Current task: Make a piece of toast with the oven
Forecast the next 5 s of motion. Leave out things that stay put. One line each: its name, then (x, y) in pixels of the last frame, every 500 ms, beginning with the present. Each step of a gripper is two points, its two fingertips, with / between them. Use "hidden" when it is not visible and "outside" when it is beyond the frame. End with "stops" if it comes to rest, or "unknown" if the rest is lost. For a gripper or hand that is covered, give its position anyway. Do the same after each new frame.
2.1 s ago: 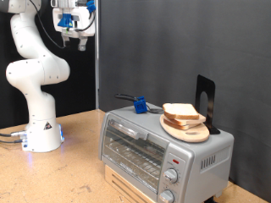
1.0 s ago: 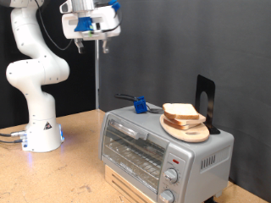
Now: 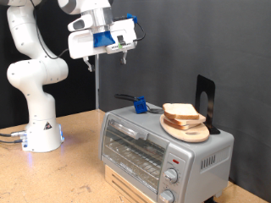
glass toaster oven door: (133, 152) (133, 152) (133, 152) (133, 152) (133, 152) (133, 152) (130, 154) (121, 161) (116, 168) (111, 176) (107, 185)
gripper: (95, 71)/(120, 65) (99, 70)/(122, 60) (101, 81)/(124, 71) (100, 84)/(123, 74) (99, 101)/(123, 93) (97, 120)/(121, 113) (86, 131)/(111, 125) (65, 141)/(93, 136) (58, 153)/(87, 150) (50, 166)/(79, 164) (43, 182)/(73, 181)

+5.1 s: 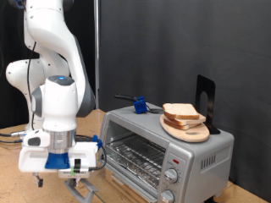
glass toaster oven door: (107, 186) (105, 192) (104, 193) stops
gripper: (43, 186)/(73, 185) (42, 195)/(72, 194) (40, 193)/(68, 191) (30, 183)/(60, 180) (46, 173)/(73, 163) (67, 145)/(89, 127) (74, 130)/(95, 112) (100, 111)/(117, 90) (110, 99)/(123, 82) (125, 81)/(131, 68) (130, 61)/(132, 55)

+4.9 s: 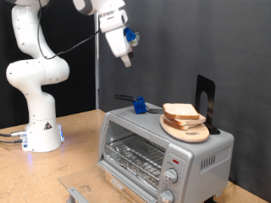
gripper: (129, 64)/(131, 57) (131, 57)/(132, 52) (133, 64)/(134, 59) (134, 78)/(134, 73) (133, 90)/(132, 83) (135, 96)/(133, 91) (137, 102)/(135, 96) (138, 108)/(136, 101) (140, 110)/(138, 102) stops

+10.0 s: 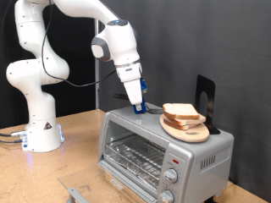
spatula with blue grip block: (141, 105) (143, 96) (141, 88) (132, 83) (111, 87) (101, 91) (106, 96) (114, 101) (120, 101) (124, 100) (127, 101)
gripper: (139, 109)/(138, 104) (141, 101)/(140, 96) (139, 92)/(139, 87) (128, 87)/(131, 82) (101, 93)/(107, 88) (92, 96)/(99, 90) (98, 101)/(103, 96) (108, 106)/(112, 101) (115, 105)/(119, 100) (119, 104)/(122, 99) (121, 106)/(125, 100)

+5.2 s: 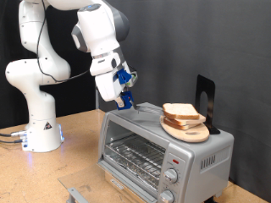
spatula with blue grip block: (128, 101) (128, 96) (130, 96) (133, 99) (138, 101) (143, 101) (148, 104) (154, 107) (160, 105) (158, 100) (151, 94)
slice of white bread: (180, 111) (181, 109) (183, 110) (186, 112) (187, 113) (187, 113) (188, 113) (189, 114) (190, 112) (188, 104) (182, 97)
gripper: (123, 105)/(126, 100) (124, 100)/(127, 94) (123, 99)/(127, 94) (127, 105)/(132, 99) (132, 106)/(136, 100) (137, 105)/(141, 99) (142, 109)/(146, 103) (149, 113)/(153, 107) (155, 111)/(158, 106) (153, 105)/(156, 99) (143, 98)/(146, 92)

